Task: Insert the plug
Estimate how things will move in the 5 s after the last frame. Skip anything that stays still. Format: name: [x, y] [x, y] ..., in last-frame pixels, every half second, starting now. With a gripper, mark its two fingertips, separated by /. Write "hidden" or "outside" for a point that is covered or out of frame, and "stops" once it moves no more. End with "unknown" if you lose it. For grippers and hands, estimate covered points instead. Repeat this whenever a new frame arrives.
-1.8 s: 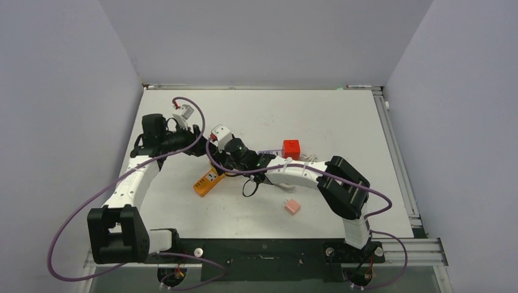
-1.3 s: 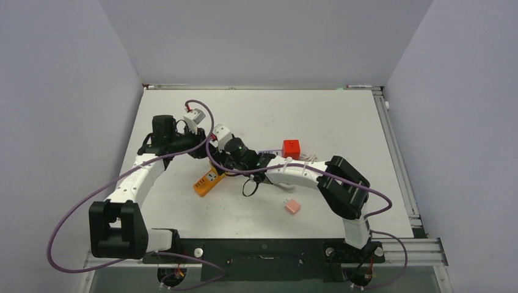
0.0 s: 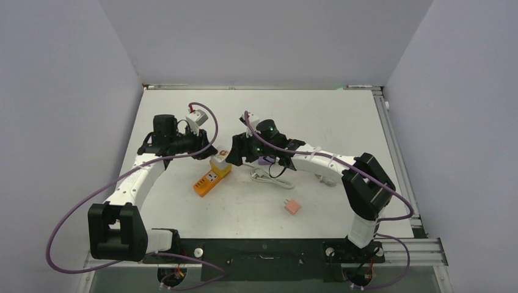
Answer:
robot's left gripper: [215, 150]/[218, 151] [213, 149]/[218, 152] [212, 150]/[215, 152] [213, 150]/[215, 152] [216, 149]/[216, 150] [217, 150]/[217, 150] [219, 151]/[219, 151] [217, 151]/[217, 151] [218, 152]/[218, 152] [212, 143]/[216, 151] [201, 144]/[212, 160]
robot's right gripper: [226, 160]/[236, 155] [223, 152]/[232, 148] [222, 152]/[227, 149] [220, 152]/[225, 150] [221, 151]/[224, 150] [220, 152]/[223, 151] [221, 152]/[224, 150] [220, 152]/[222, 150] [220, 152]/[222, 151] [215, 155]/[228, 149] [215, 157]/[234, 148]

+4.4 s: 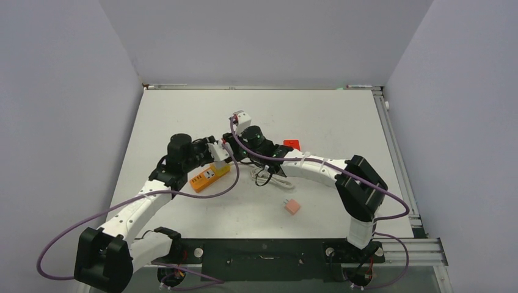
pink plug: [292, 206] [292, 206] [292, 206] [292, 207] [291, 209] [288, 210] hidden [233, 175] [219, 181] [210, 186] hidden
robot's left gripper: [216, 147]/[218, 151] [202, 141]/[213, 157] [193, 147]/[206, 162] [181, 136]/[199, 153] [184, 146]/[202, 163] [185, 149]/[202, 166] [191, 154]/[205, 174] [200, 166]/[207, 193] [207, 176]/[208, 197] [209, 184]/[208, 193] [207, 183]/[207, 186]
robot's right gripper: [218, 154]/[227, 150] [214, 158]/[232, 149] [225, 152]/[243, 143] [267, 184]/[287, 176] [281, 210]/[301, 203] [279, 214]/[294, 208] [281, 211]/[290, 208] [242, 178]/[249, 174] [220, 189]/[225, 184] [210, 194]/[214, 189] [204, 190]/[211, 182]

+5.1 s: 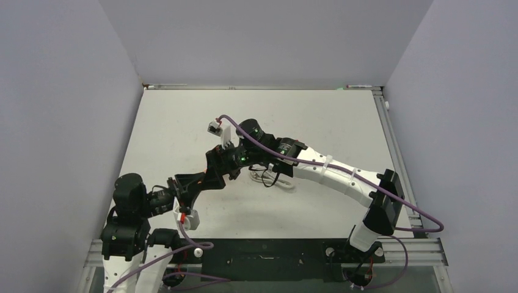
robot's left gripper: [207, 177]/[207, 181] [204, 162]/[206, 166] [202, 158]/[205, 162] [201, 159]/[204, 163] [201, 159]/[204, 163] [199, 151]/[213, 175] [196, 153]/[212, 171] [193, 154]/[210, 171] stops
robot's right gripper: [201, 188]/[211, 177] [210, 158]/[224, 146] [201, 165]/[214, 156] [198, 164]/[208, 159] [199, 162]/[207, 158] [231, 146]/[240, 143] [276, 137]/[286, 135] [287, 138]/[297, 137] [285, 141]/[295, 139] stops

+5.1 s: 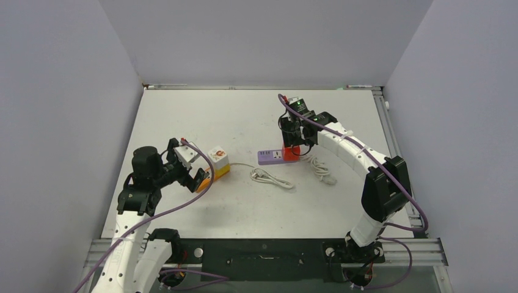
robot's left gripper: [193, 156]/[209, 174] [193, 156]/[209, 174] [193, 155]/[209, 174] [197, 159]/[211, 179] [200, 163]/[212, 183] [200, 165]/[212, 185] [200, 165]/[212, 185] [200, 164]/[212, 184] [198, 164]/[212, 183] [194, 157]/[211, 173] [169, 146]/[190, 150]
robot's right gripper: [286, 143]/[295, 142] [286, 144]/[295, 142] [286, 144]/[295, 143] [285, 144]/[294, 142] [285, 144]/[294, 142] [285, 145]/[294, 143] [285, 147]/[294, 146] [285, 146]/[294, 145] [279, 155]/[300, 151] [277, 143]/[298, 140] [339, 128]/[361, 136]

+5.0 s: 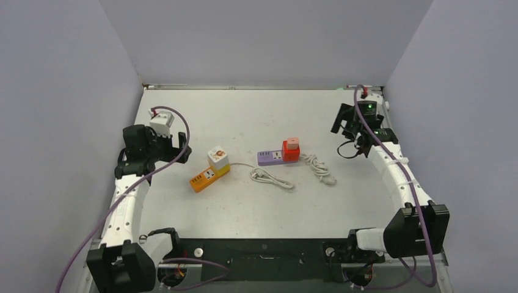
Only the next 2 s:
robot's left gripper: [171, 146]/[192, 150] [166, 156]/[187, 156] [170, 159]/[189, 158] [181, 155]/[201, 157] [177, 147]/[198, 148]
robot's right gripper: [335, 126]/[356, 133] [352, 155]/[372, 164] [353, 153]/[373, 162] [341, 154]/[361, 160] [340, 146]/[361, 152]

